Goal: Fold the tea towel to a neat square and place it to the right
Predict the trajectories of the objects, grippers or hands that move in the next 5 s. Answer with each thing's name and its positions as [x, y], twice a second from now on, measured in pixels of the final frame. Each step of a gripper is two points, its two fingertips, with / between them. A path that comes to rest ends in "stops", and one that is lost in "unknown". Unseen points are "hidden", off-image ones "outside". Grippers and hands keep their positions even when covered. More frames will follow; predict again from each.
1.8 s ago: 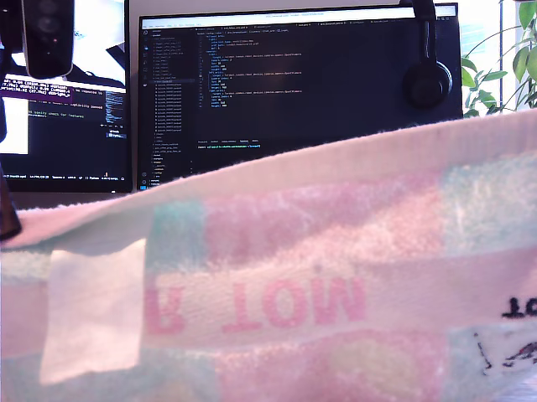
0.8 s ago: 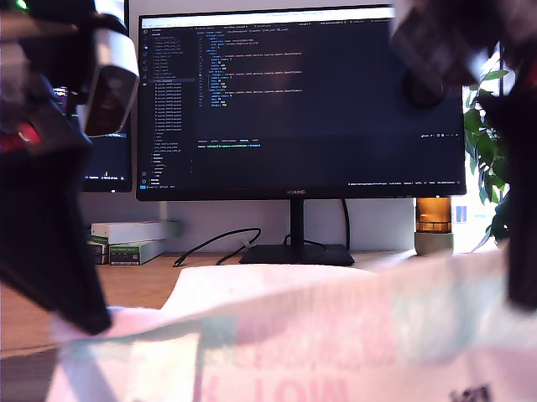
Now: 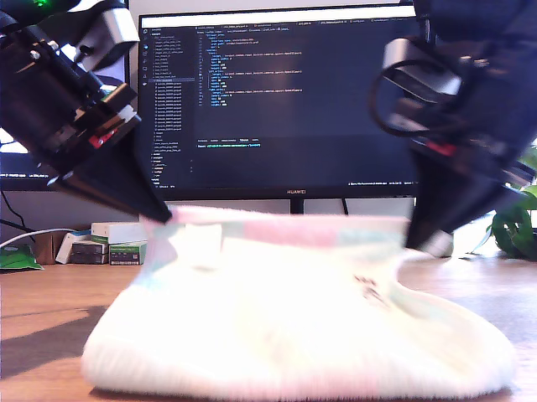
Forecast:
pastel tea towel: [289, 314] [284, 296] [293, 290] [299, 286] [296, 295] [290, 302] [285, 308] stops
left gripper: [164, 223]/[171, 216] [168, 205]/[173, 199] [185, 206]/[190, 200] [196, 211]/[201, 204] [188, 232]/[193, 225] [176, 245]/[180, 238] [163, 235]/[167, 227] [164, 222]/[168, 215] [164, 210]/[169, 202] [165, 197]/[170, 190] [165, 199]/[170, 193]
right gripper: [415, 250]/[406, 245] [376, 229]/[369, 224] [382, 228]/[375, 224] [383, 233]/[376, 229] [378, 243]/[371, 239] [385, 250]/[379, 246] [383, 257]/[378, 252] [374, 259]/[365, 252] [365, 260]/[352, 251] [356, 262]/[339, 250] [354, 258]/[337, 247]

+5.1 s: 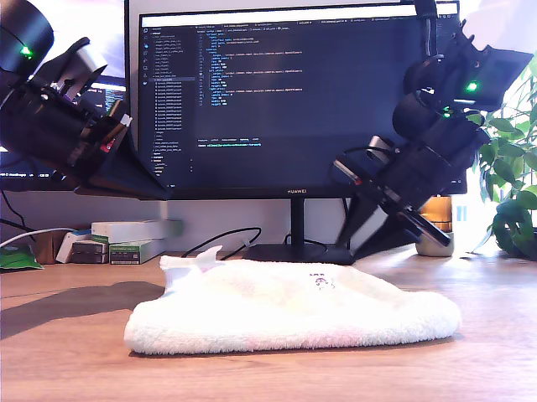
pastel tea towel: [285, 308] [285, 308] [285, 308] [285, 309] [284, 309] [284, 308] [299, 307] [313, 306] stops
left gripper: [164, 199]/[169, 193] [164, 201]/[169, 195] [164, 203]/[169, 196] [164, 206]/[169, 199] [162, 210]/[168, 203] [161, 212]/[166, 205] [160, 214]/[166, 207] [159, 216]/[165, 209] [159, 216]/[165, 209] [148, 181]/[154, 174] [128, 154]/[133, 147]
right gripper: [353, 257]/[336, 246] [352, 266]/[336, 255] [352, 273]/[336, 267] [350, 273]/[338, 269] [347, 270]/[341, 266] [352, 265]/[347, 260] [369, 264]/[363, 260] [386, 263]/[380, 260] [390, 256]/[379, 253] [386, 198]/[378, 195] [392, 154]/[386, 149]

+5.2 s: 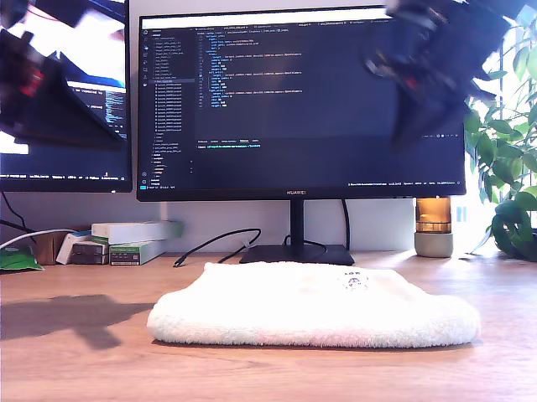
pastel tea towel: [310, 307] [310, 307] [310, 307] [310, 307] [310, 307] [310, 307] [311, 306] [311, 293] [307, 272] [299, 266] [285, 244]
left gripper: [118, 149]/[123, 142] [132, 148]/[138, 138] [162, 234]/[172, 217] [165, 321]/[174, 298] [183, 330]/[188, 311] [200, 339]/[202, 324] [201, 331]/[203, 320] [210, 275]/[215, 266] [228, 205]/[234, 197] [225, 188]/[230, 179] [214, 162]/[220, 155]
right gripper: [398, 147]/[392, 141] [389, 201]/[383, 194] [369, 233]/[361, 221] [383, 264]/[374, 246] [380, 261]/[371, 243] [377, 257]/[369, 239] [378, 264]/[369, 245] [383, 277]/[373, 255] [397, 299]/[387, 268] [419, 336]/[413, 289] [391, 274]/[387, 240]

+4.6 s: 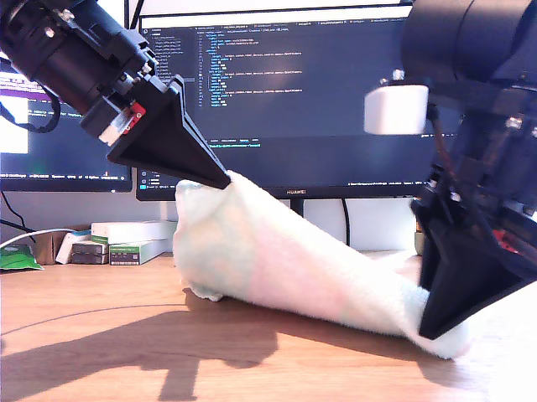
pastel tea towel: [300, 268] [281, 238] [262, 208] [252, 170] [265, 166] [269, 209] [271, 235] [292, 271] [313, 276] [311, 272] [312, 281]
left gripper: [224, 188]/[230, 180] [212, 156]/[217, 148] [199, 123]/[205, 117] [190, 92]/[195, 86] [191, 110]/[195, 104] [190, 160]/[195, 154] [177, 195]/[183, 188] [173, 239]/[181, 232] [171, 236]/[181, 227] [169, 217]/[178, 208] [185, 218]/[193, 210]
right gripper: [425, 337]/[422, 291] [383, 258]/[379, 227] [341, 180]/[335, 163] [311, 100]/[304, 94] [327, 97]/[321, 92] [341, 152]/[335, 147] [367, 203]/[361, 198] [422, 273]/[415, 267] [484, 269]/[475, 261] [469, 246]/[460, 237] [438, 246]/[431, 240]

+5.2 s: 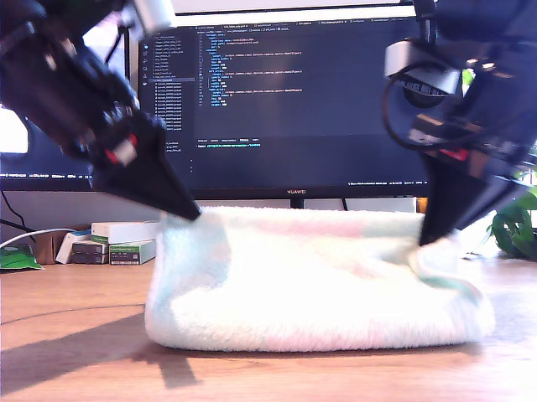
pastel tea towel: [312, 285] [344, 301] [334, 301] [334, 304] stops
left gripper: [193, 220]/[201, 213] [172, 269]/[179, 263] [185, 255]/[191, 249] [203, 230]/[209, 223] [222, 262]/[228, 256] [229, 294]/[234, 288] [226, 301]/[232, 295] [221, 291]/[227, 284] [211, 255]/[216, 248] [200, 220]/[206, 213] [202, 241]/[208, 234]
right gripper: [425, 247]/[420, 242] [453, 281]/[441, 276] [417, 272]/[408, 268] [421, 285]/[410, 280] [420, 292]/[408, 286] [419, 273]/[409, 267] [421, 238]/[413, 234] [411, 223]/[406, 218] [385, 235]/[379, 231] [358, 248]/[352, 243] [386, 262]/[379, 257]

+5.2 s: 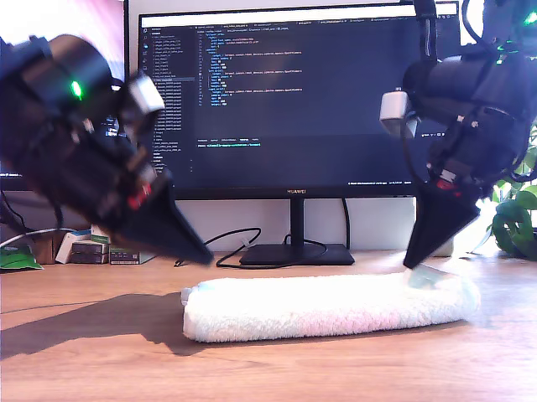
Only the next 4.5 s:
pastel tea towel: [331, 306] [330, 307] [328, 310] [327, 312] [323, 318] [303, 332] [269, 340] [250, 345] stops
left gripper: [206, 265]/[212, 257] [213, 298]/[220, 291] [220, 297]/[226, 290] [227, 296]/[233, 290] [235, 294]/[241, 288] [244, 289]/[250, 283] [248, 287]/[253, 281] [249, 279]/[254, 274] [242, 251]/[247, 246] [227, 225]/[232, 219]
right gripper: [411, 269]/[404, 264] [423, 296]/[409, 291] [408, 309]/[393, 305] [393, 323]/[377, 319] [373, 336]/[357, 332] [320, 350]/[308, 346] [249, 364]/[238, 359] [210, 374]/[198, 368] [213, 366]/[201, 360] [218, 351]/[207, 345]

